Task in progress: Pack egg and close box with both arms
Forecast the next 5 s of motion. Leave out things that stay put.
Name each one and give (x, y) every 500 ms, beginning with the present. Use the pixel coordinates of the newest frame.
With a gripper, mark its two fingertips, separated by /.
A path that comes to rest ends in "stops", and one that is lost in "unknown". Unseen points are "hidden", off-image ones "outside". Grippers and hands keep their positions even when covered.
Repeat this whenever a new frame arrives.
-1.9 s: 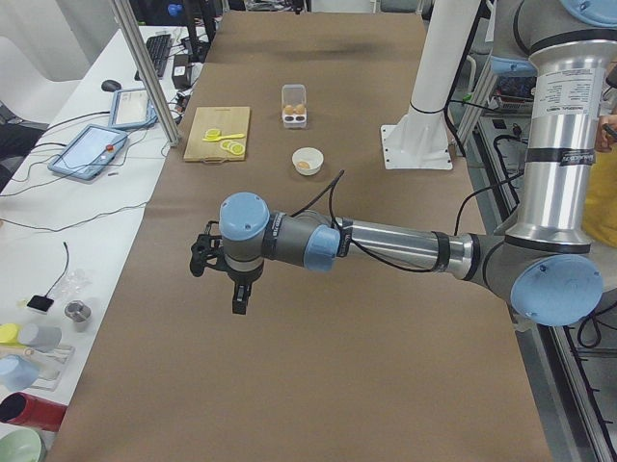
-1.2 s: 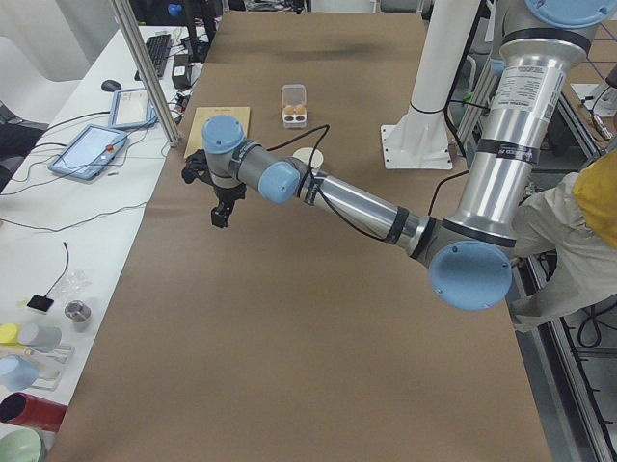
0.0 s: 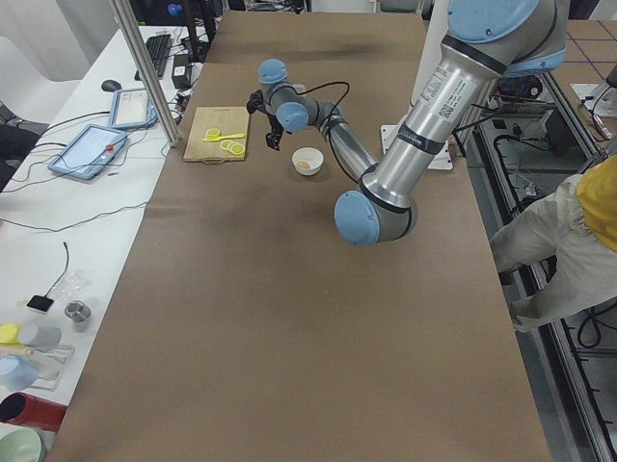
robot's left gripper: (277, 150)/(289, 135) (290, 150)/(301, 137) (293, 159)/(302, 147) (293, 161)/(301, 150) (295, 166)/(303, 154) (298, 165)/(307, 153) (306, 166)/(314, 154) (308, 166)/(316, 154) (308, 164)/(317, 152) stops

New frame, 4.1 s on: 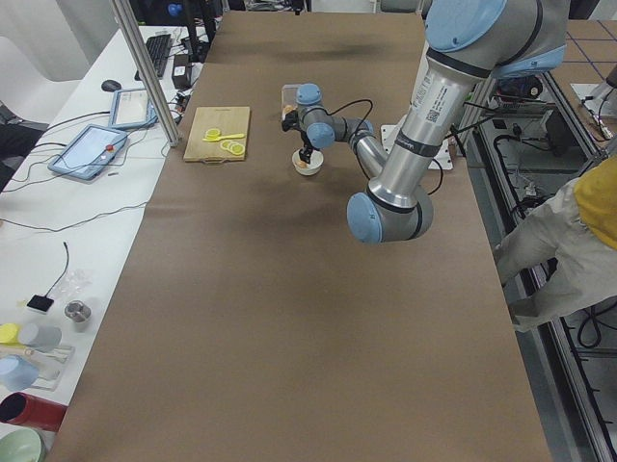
robot's left gripper: (308, 163)/(317, 152) (307, 164)/(315, 153) (303, 162)/(312, 151) (301, 164)/(309, 152) (299, 165)/(308, 154) (299, 166)/(308, 155) (299, 167)/(308, 156) (300, 168)/(307, 159) stops

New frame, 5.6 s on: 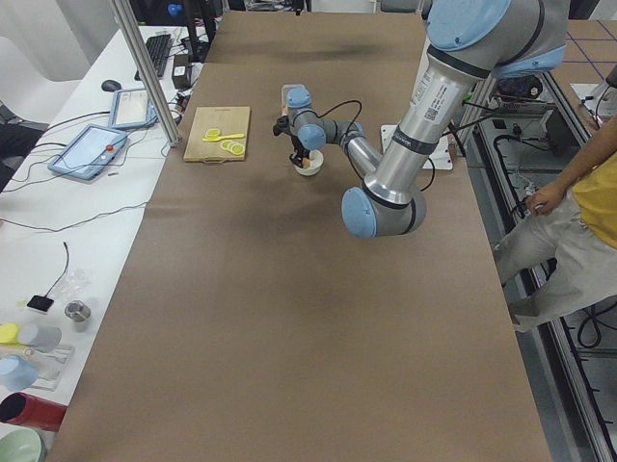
brown egg: (306, 163) (303, 145) (301, 127) (297, 115) (293, 106) (292, 105) (294, 109) (296, 110) (297, 111) (299, 115) hidden
robot's left gripper: (301, 168)/(307, 160) (305, 158)/(311, 150) (298, 134)/(304, 126) (287, 112)/(293, 105) (286, 108)/(292, 101) (287, 110)/(294, 104) (288, 114)/(295, 108) (290, 113)/(297, 107) (291, 114)/(298, 108) (288, 116)/(301, 104) (280, 114)/(294, 102)

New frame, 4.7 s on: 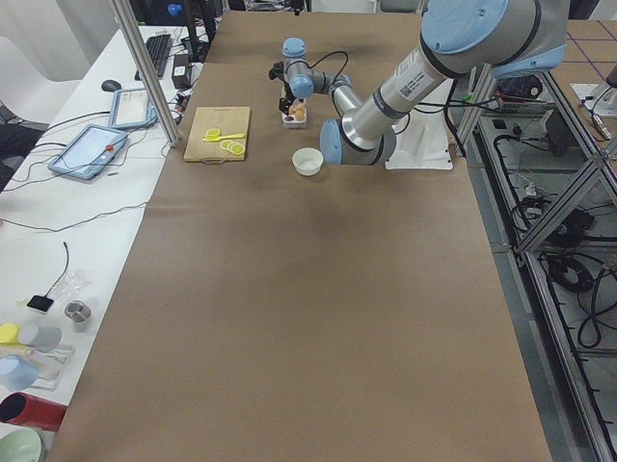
robot's left gripper: (287, 115)/(300, 103) (275, 117)/(289, 104) (265, 151)/(280, 136) (266, 194)/(283, 177) (255, 238)/(272, 217) (251, 274)/(265, 249) (254, 310)/(267, 282) (256, 317)/(269, 288) (252, 320)/(264, 288) stops
robot's right gripper: (297, 16)/(293, 8) (296, 17)/(291, 9) (294, 20)/(289, 12) (292, 27)/(289, 25) (290, 36)/(290, 36) (295, 48)/(295, 48) (294, 65)/(294, 65) (290, 80)/(290, 80) (295, 89)/(295, 89) (296, 93)/(296, 93) (288, 94)/(288, 94)

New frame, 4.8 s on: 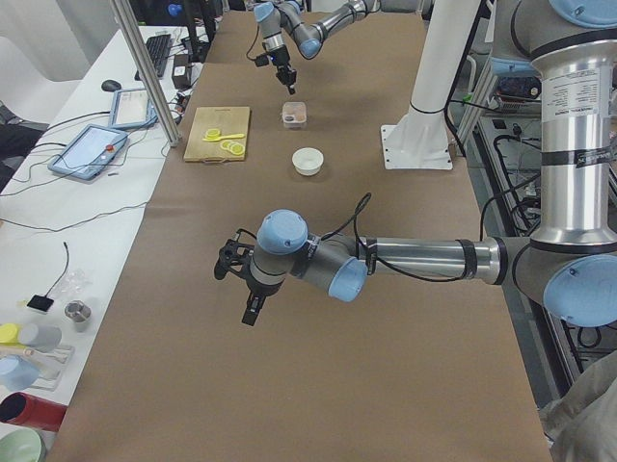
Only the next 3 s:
robot's right gripper: (293, 95)/(293, 95) (273, 82)/(271, 81) (259, 47)/(255, 41) (265, 26)/(263, 19) (274, 15)/(275, 6) (278, 15)/(279, 6) (286, 17)/(286, 8)

